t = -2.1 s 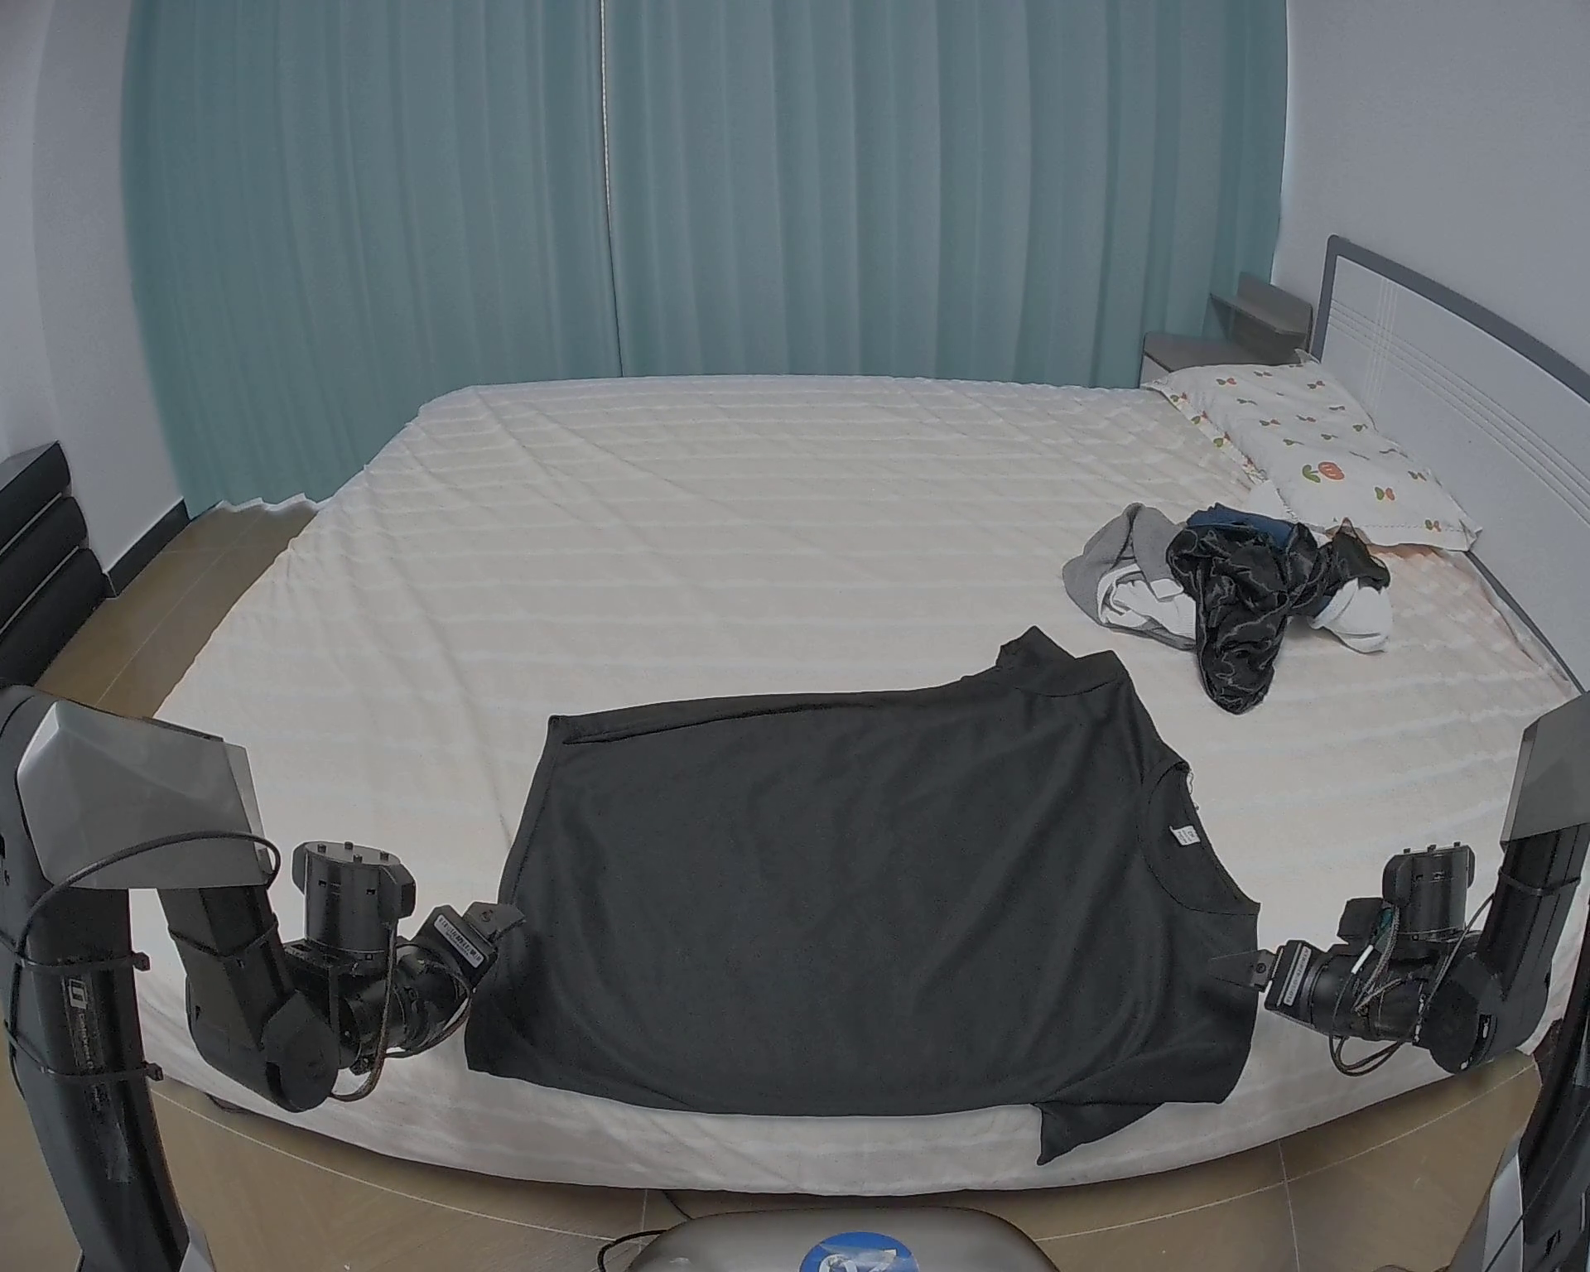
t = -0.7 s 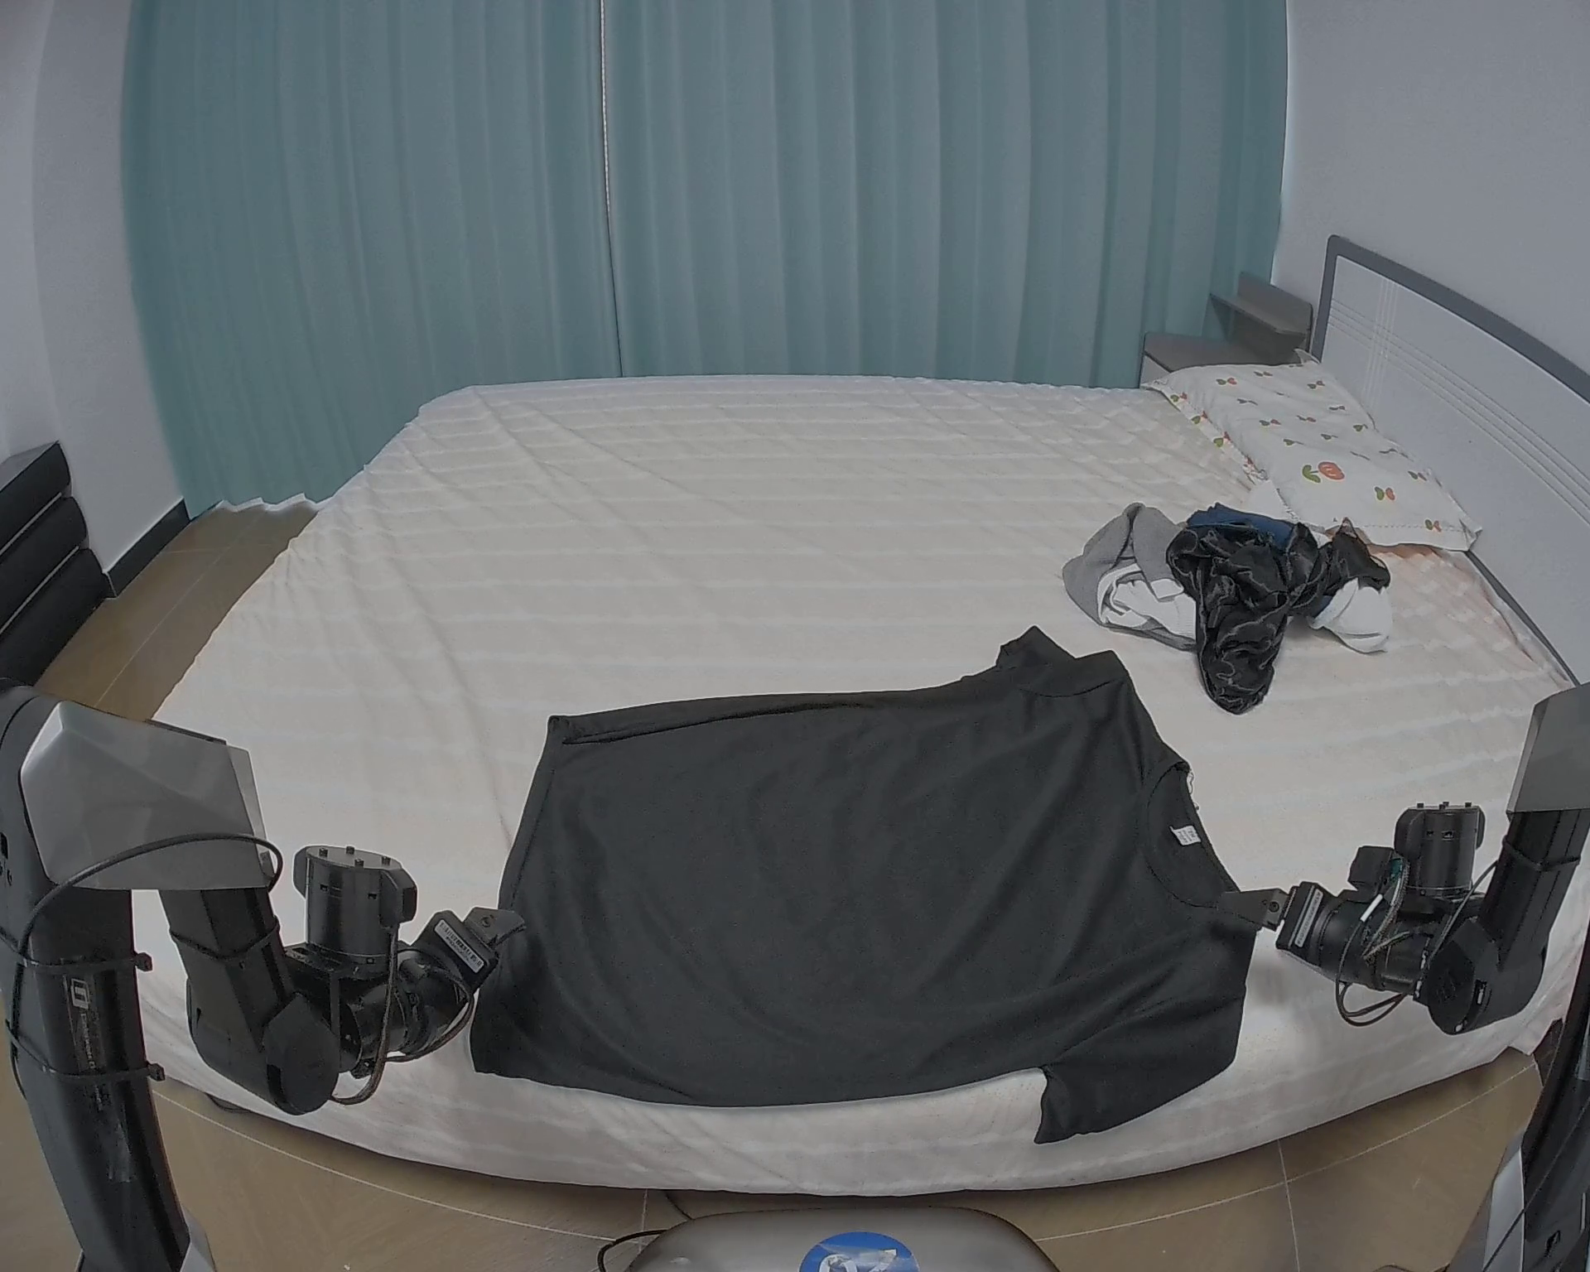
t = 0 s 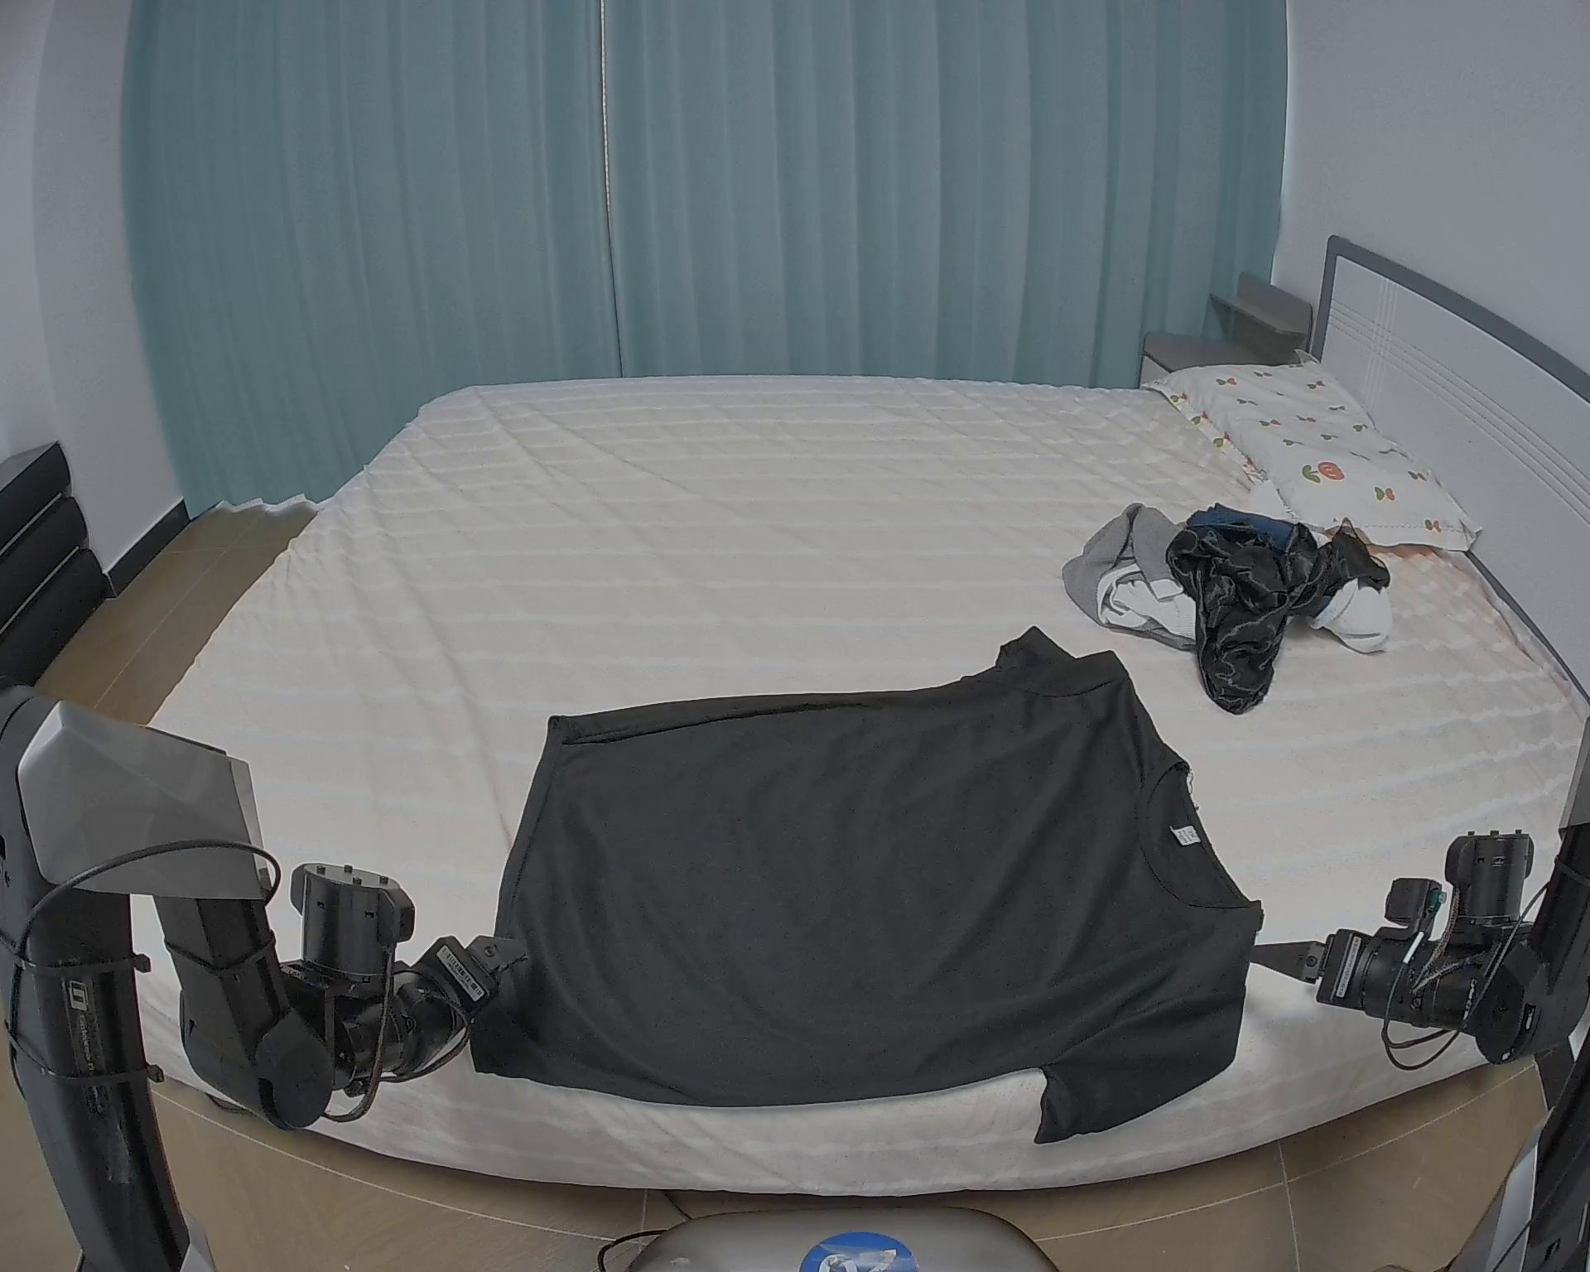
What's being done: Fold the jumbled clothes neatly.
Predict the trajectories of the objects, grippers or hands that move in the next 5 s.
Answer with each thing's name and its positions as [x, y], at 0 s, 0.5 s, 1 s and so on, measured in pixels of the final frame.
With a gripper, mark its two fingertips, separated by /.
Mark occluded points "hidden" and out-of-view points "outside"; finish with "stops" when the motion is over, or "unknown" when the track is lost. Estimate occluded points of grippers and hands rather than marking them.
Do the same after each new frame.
black T-shirt: [882, 894] [884, 892] [851, 892] [834, 886] [832, 883] [832, 882] [831, 880] [831, 878] [837, 883] [843, 902] [845, 933]
robot's left gripper: [451, 1020]/[521, 950] [457, 1014]/[526, 942] [461, 1026]/[534, 958] [408, 1053]/[498, 1012] [432, 1046]/[516, 1007] [453, 1032]/[458, 1030] [445, 1017]/[450, 1014] [442, 1009]/[447, 1006] [434, 1018]/[438, 1016] [415, 1045]/[421, 1044] [408, 1101]/[414, 1100]
robot's right gripper: [1256, 946]/[1320, 963] [1219, 950]/[1282, 972] [1201, 948]/[1266, 968] [1195, 951]/[1259, 972] [1188, 955]/[1253, 976] [1184, 960]/[1247, 984] [1146, 945]/[1214, 966] [1197, 956]/[1201, 957] [1233, 977]/[1237, 978] [1261, 1027]/[1264, 1027] [1259, 1065]/[1262, 1065]

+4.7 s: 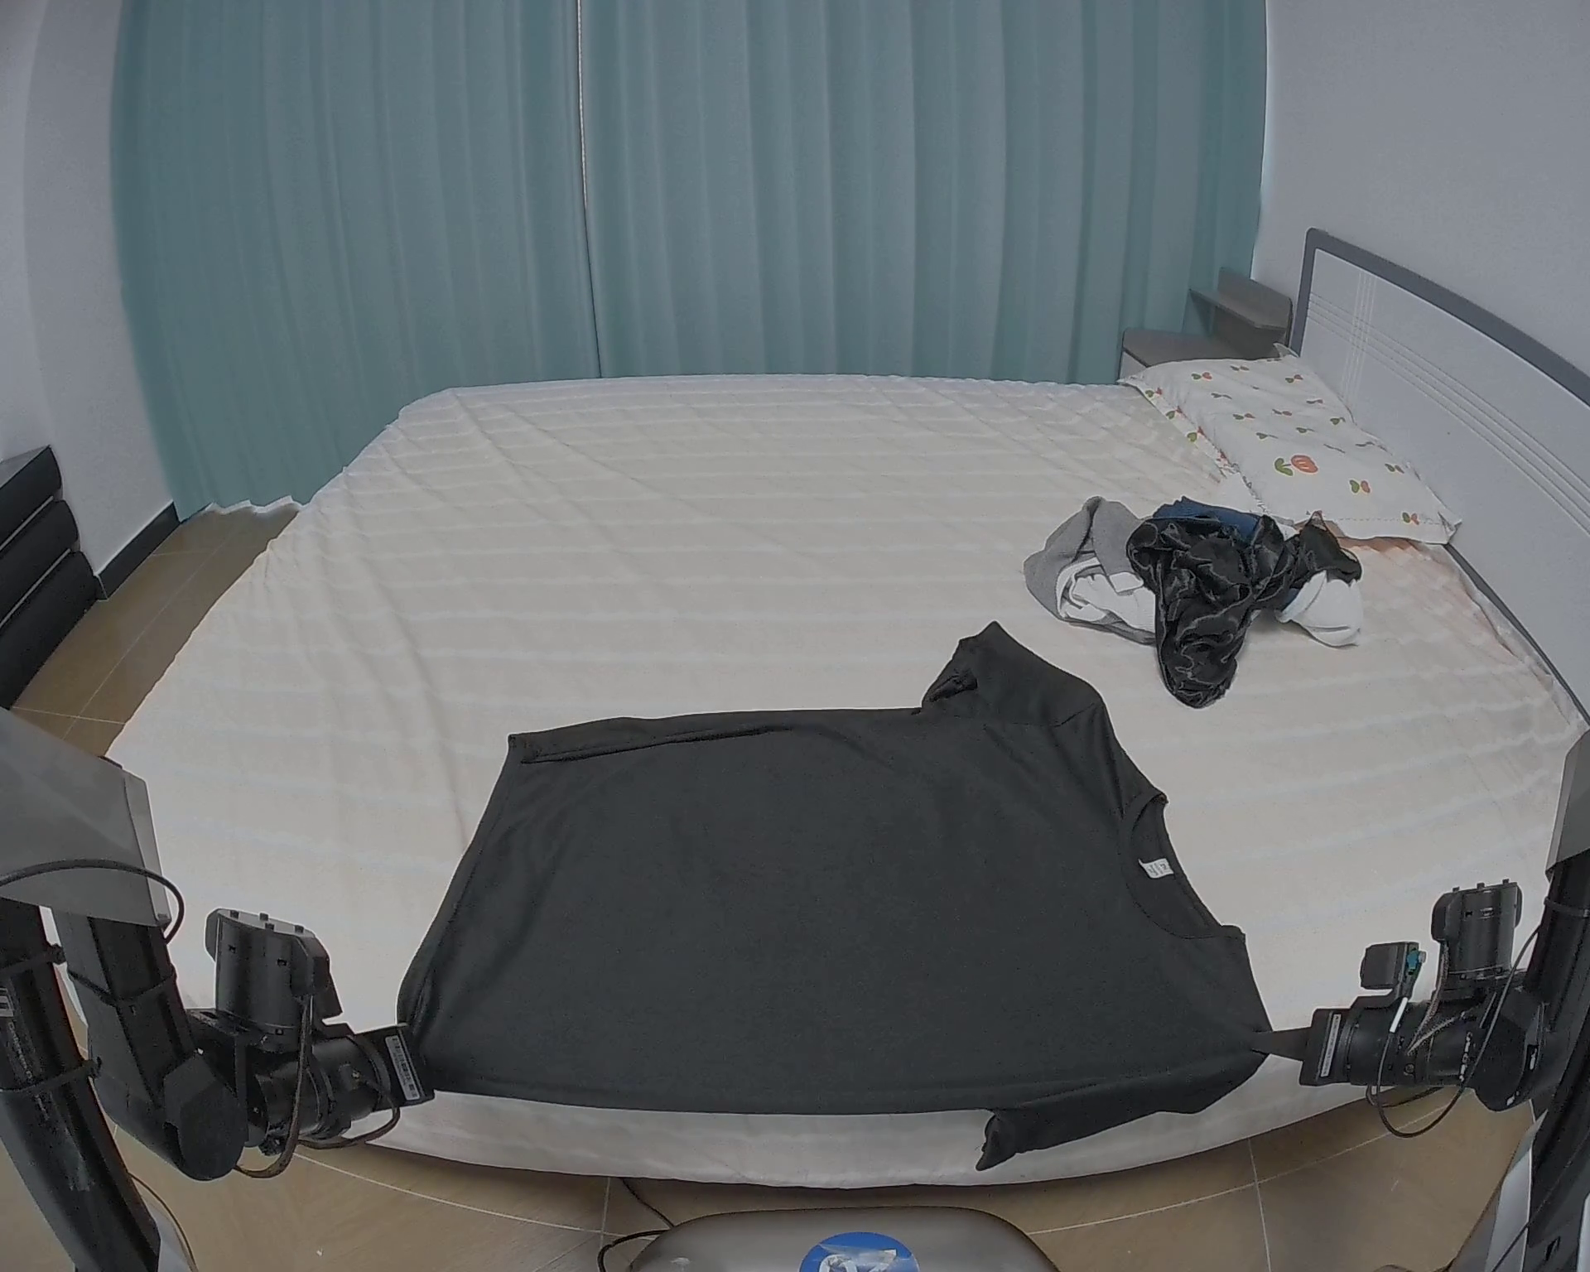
black T-shirt: [845, 912] [845, 946] [847, 922] [842, 889] [842, 887] [842, 883] [841, 874] stops
robot's left gripper: [409, 1066]/[414, 1065] [405, 1121]/[411, 1120] [401, 1051]/[407, 1050] [402, 975]/[407, 973] [420, 997]/[424, 994] [405, 990]/[410, 988] [423, 916]/[427, 913] [453, 896]/[457, 891] [420, 922]/[477, 839] [410, 923]/[464, 836] [410, 926]/[464, 839]
robot's right gripper: [1261, 1034]/[1264, 1034] [1260, 1072]/[1264, 1071] [1263, 1006]/[1267, 1005] [1234, 939]/[1237, 940] [1220, 893]/[1223, 895] [1237, 890]/[1240, 892] [1213, 846]/[1216, 848] [1167, 821]/[1176, 827] [1138, 802]/[1195, 853] [1092, 857]/[1158, 891] [1110, 887]/[1125, 893]

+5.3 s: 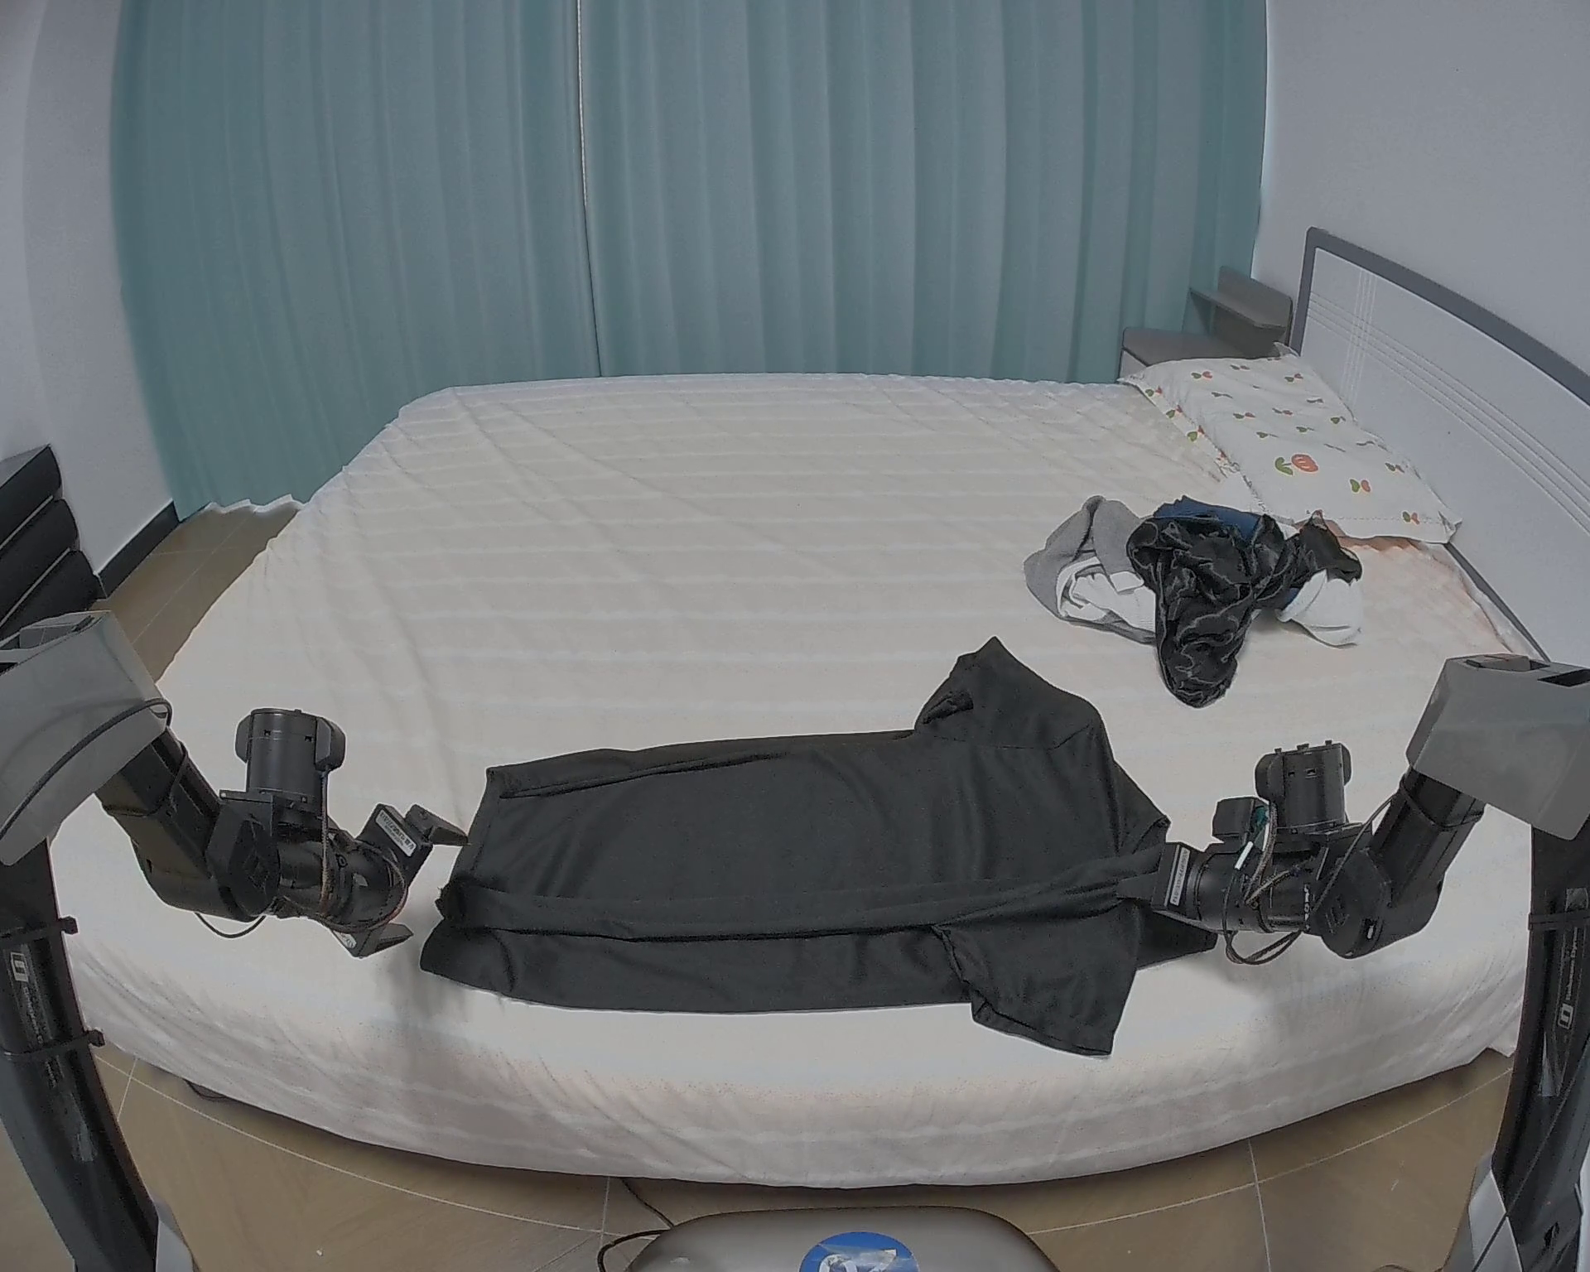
black T-shirt: [840, 867] [840, 865] [840, 865] [840, 865] [840, 865] [838, 865] [837, 865] [837, 867] [839, 898] [840, 912] [840, 914]
robot's left gripper: [410, 927]/[464, 840] [412, 935]/[468, 848] [412, 938]/[468, 852] [412, 938]/[468, 852] [412, 938]/[468, 852] [411, 937]/[467, 851] [405, 926]/[459, 838] [410, 915]/[463, 825] [415, 921]/[469, 831] [422, 947]/[492, 872] [444, 941]/[480, 913]
robot's right gripper: [1124, 879]/[1128, 880] [1122, 851]/[1126, 853] [1079, 836]/[1142, 866] [1093, 878]/[1132, 893] [1127, 848]/[1130, 850] [1115, 826]/[1118, 827] [1085, 821]/[1134, 845] [1112, 810]/[1172, 850] [1129, 818]/[1187, 856] [1126, 837]/[1186, 875] [1124, 846]/[1186, 882]

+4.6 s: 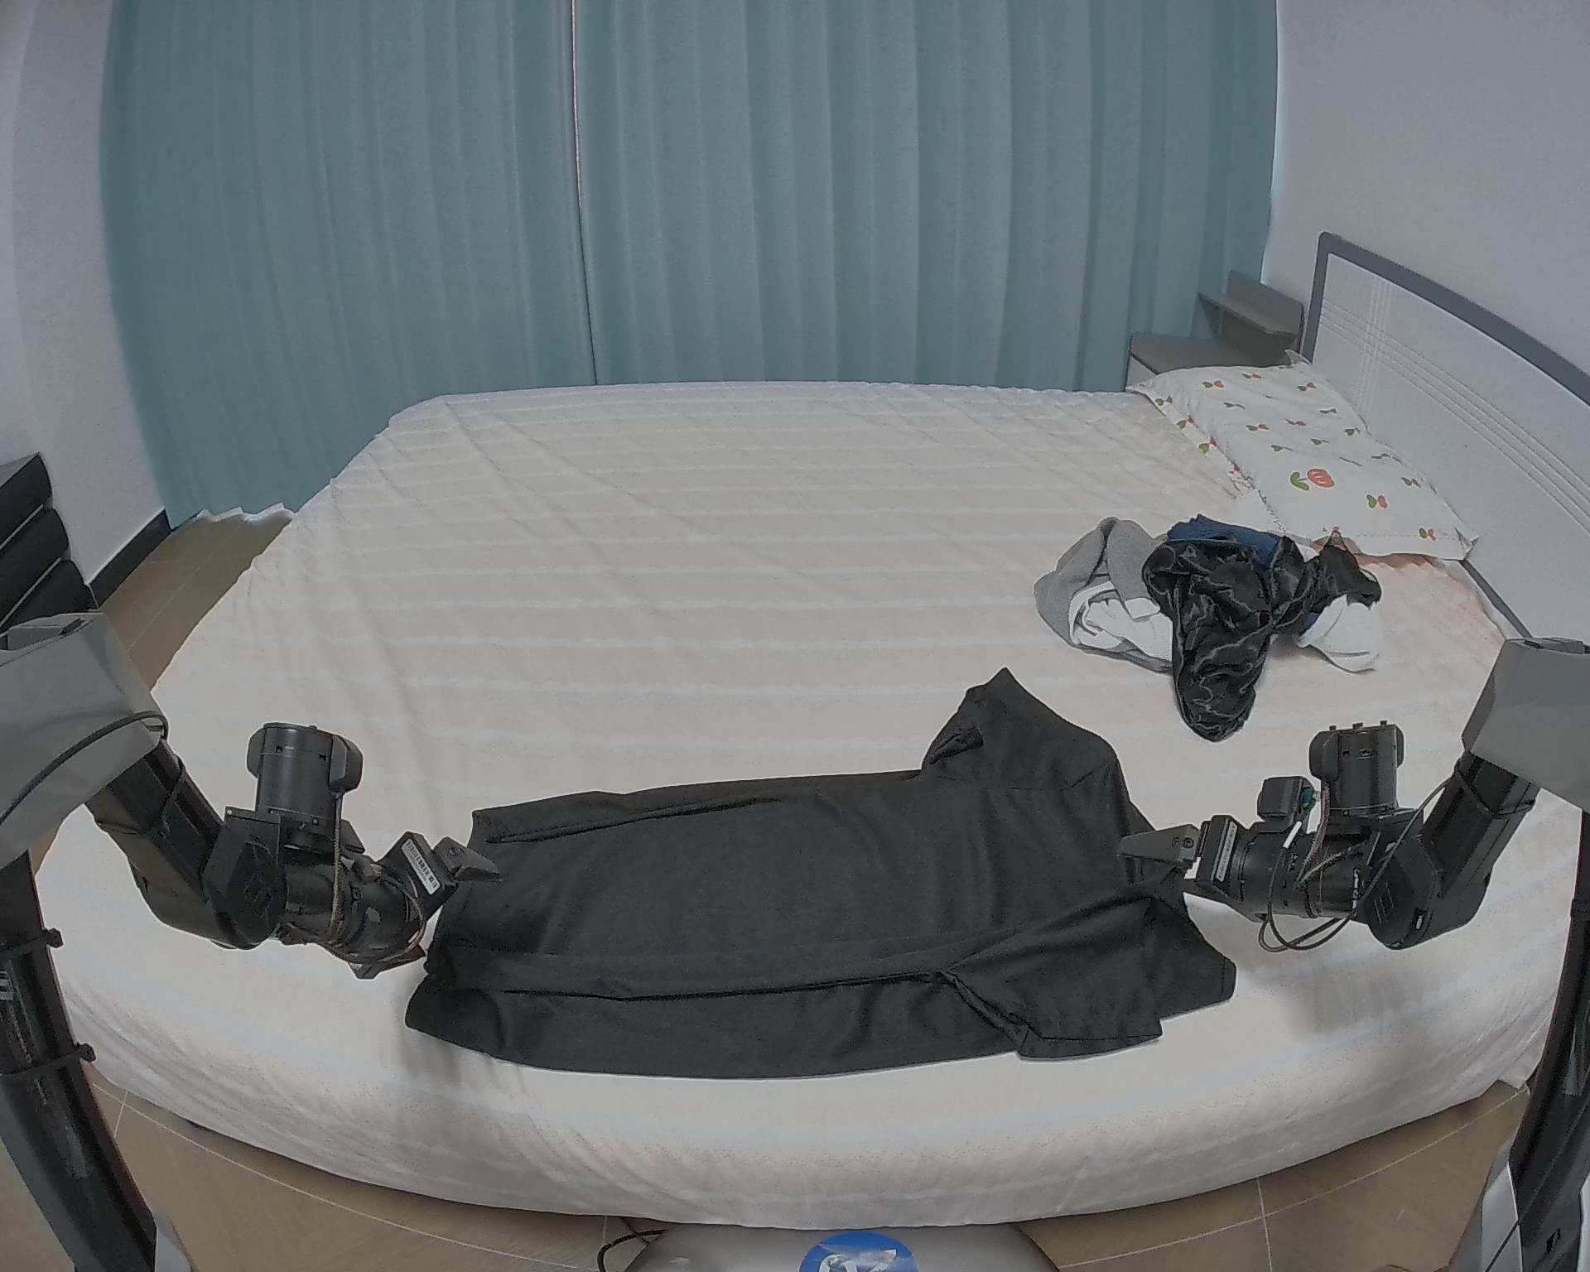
robot's left gripper: [425, 947]/[497, 876] [445, 930]/[455, 921] [433, 911]/[437, 907] [430, 911]/[435, 907] [432, 913]/[437, 909] [434, 917]/[438, 914] [436, 918]/[440, 914] [435, 917]/[439, 913] [436, 918]/[440, 914] [416, 914]/[420, 910] [395, 943]/[400, 940]
robot's right gripper: [1124, 839]/[1184, 877] [1125, 846]/[1187, 882] [1104, 828]/[1170, 861] [1087, 841]/[1157, 860] [1097, 865]/[1146, 868] [1138, 874]/[1144, 875] [1107, 879]/[1156, 881] [1105, 913]/[1153, 901] [1133, 902]/[1136, 901] [1163, 905]/[1166, 904] [1185, 923]/[1188, 922]

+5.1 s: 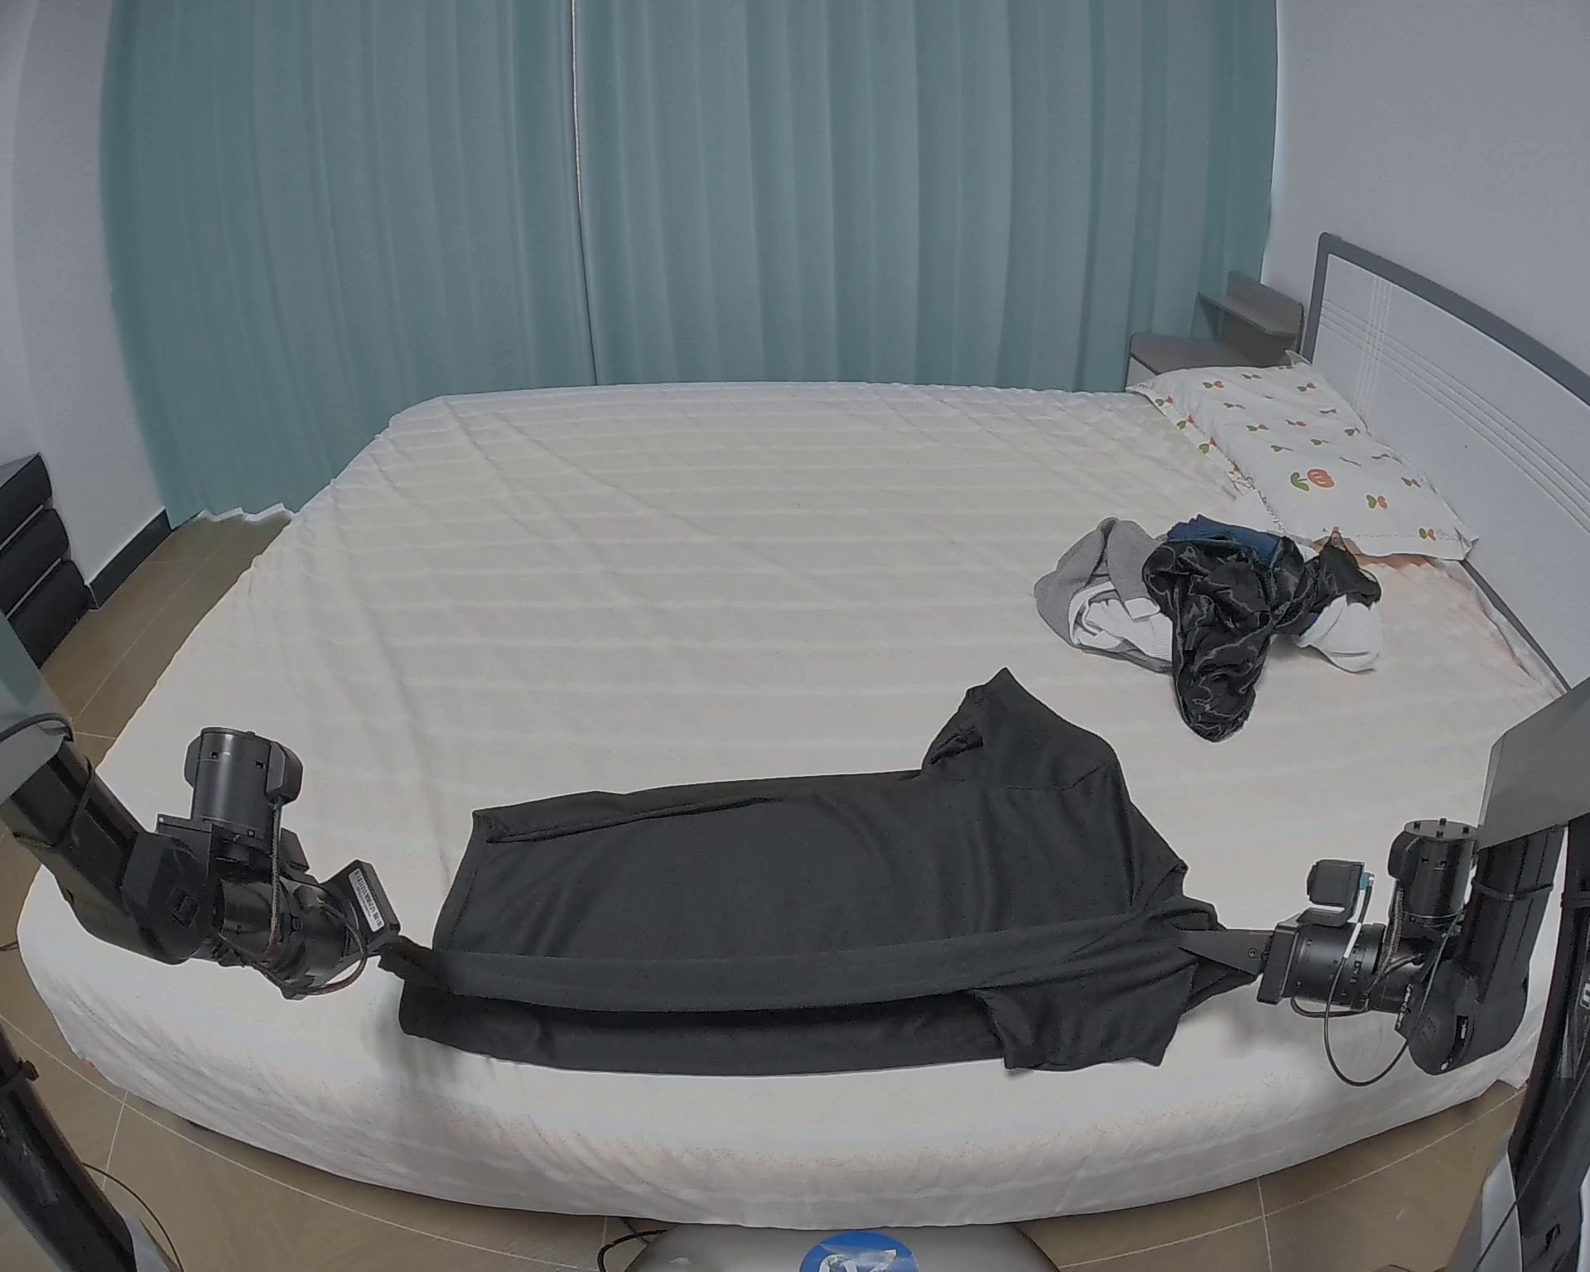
black T-shirt: [842, 914] [842, 914] [844, 924] [846, 934] [847, 945] [847, 962] [845, 950] stops
robot's left gripper: [390, 941]/[395, 938] [375, 974]/[381, 971] [364, 995]/[370, 993] [349, 996]/[355, 994] [336, 994]/[342, 992] [325, 1036]/[331, 1035] [344, 967]/[350, 965] [392, 934]/[397, 930] [417, 932]/[437, 914] [393, 954]/[462, 881] [400, 941]/[462, 858]
robot's right gripper: [1190, 930]/[1192, 929] [1205, 971]/[1207, 971] [1220, 1006]/[1222, 1005] [1221, 1024]/[1224, 1023] [1224, 1062]/[1227, 1061] [1233, 1052]/[1236, 1051] [1221, 992]/[1224, 991] [1182, 917]/[1186, 917] [1154, 909]/[1170, 911] [1166, 860]/[1224, 885] [1167, 841]/[1224, 875]

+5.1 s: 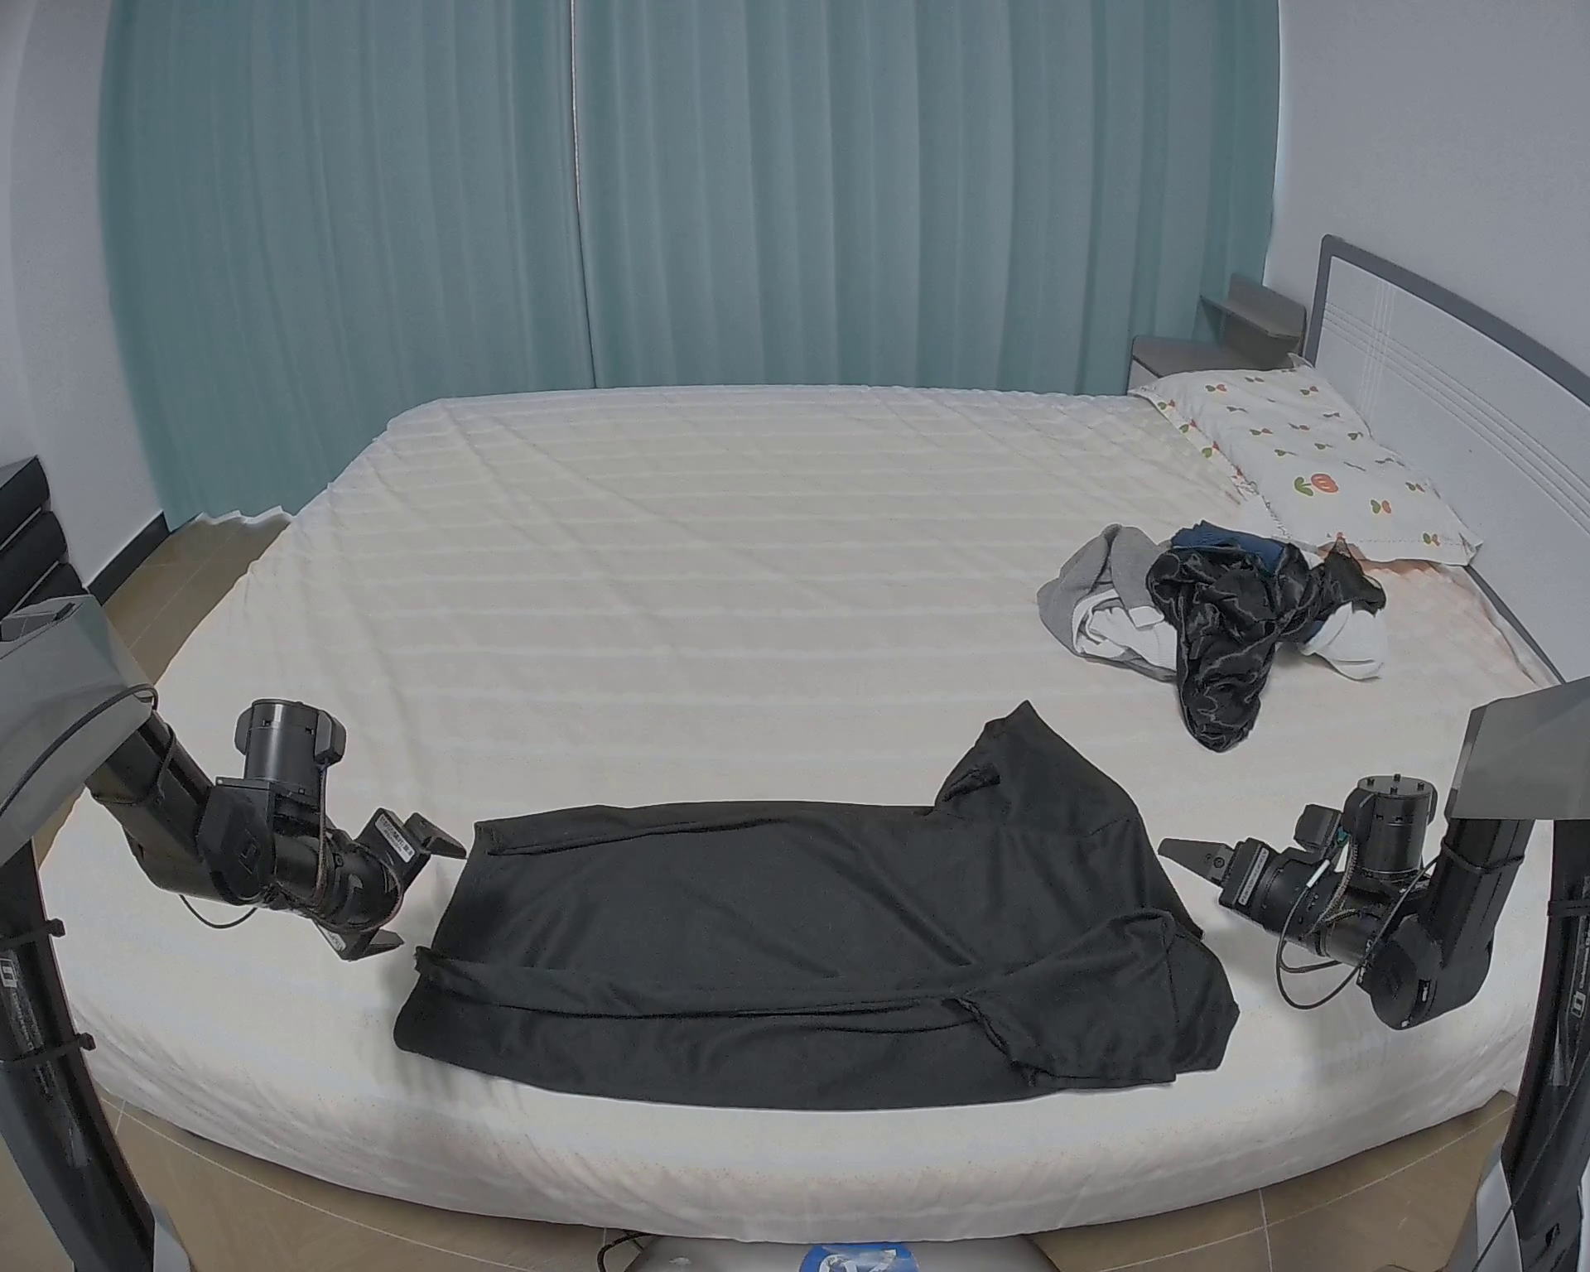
black T-shirt: [840, 944] [840, 974] [839, 988] [837, 989] [837, 986] stops
robot's left gripper: [402, 931]/[463, 848] [416, 910]/[473, 823] [426, 902]/[485, 816] [466, 896]/[527, 815] [484, 834]/[488, 830] [468, 821]/[474, 812] [448, 873]/[505, 792] [485, 847]/[502, 825] [456, 787]/[459, 782] [455, 797]/[470, 772] [455, 819]/[519, 764]
robot's right gripper: [1167, 838]/[1223, 872] [1154, 851]/[1212, 884] [1150, 865]/[1210, 897] [1149, 868]/[1208, 901] [1147, 869]/[1206, 900] [1147, 868]/[1206, 900] [1149, 872]/[1208, 903] [1147, 874]/[1206, 904] [1145, 874]/[1205, 905] [1142, 867]/[1202, 897] [1134, 854]/[1193, 883]

